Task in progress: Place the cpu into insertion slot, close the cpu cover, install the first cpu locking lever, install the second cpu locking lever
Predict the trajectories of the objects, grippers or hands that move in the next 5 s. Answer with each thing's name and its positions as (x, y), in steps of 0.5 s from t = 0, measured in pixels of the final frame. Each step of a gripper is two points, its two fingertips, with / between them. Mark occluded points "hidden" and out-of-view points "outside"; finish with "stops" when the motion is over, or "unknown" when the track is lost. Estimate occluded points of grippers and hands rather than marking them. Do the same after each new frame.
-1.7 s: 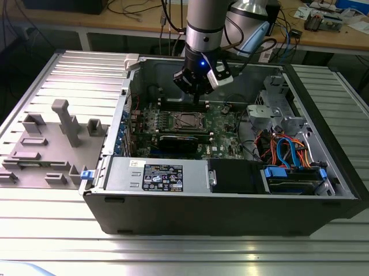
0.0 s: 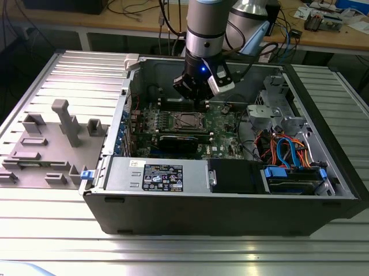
black robot gripper: (195, 108)/(198, 108) (196, 108)/(198, 108) (196, 108)/(198, 108) (196, 109)/(198, 109) (196, 110)/(198, 110) (195, 112)/(198, 112) (194, 115)/(196, 115) (192, 117)/(194, 117) stops

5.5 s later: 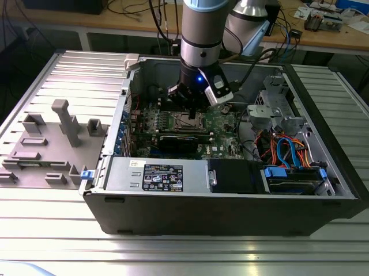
black robot gripper: (191, 119)/(193, 119) (190, 120)/(192, 120) (187, 122)/(190, 122) (183, 124)/(186, 124) (179, 125)/(181, 125) (175, 127)/(177, 127) (172, 129)/(175, 129) stops

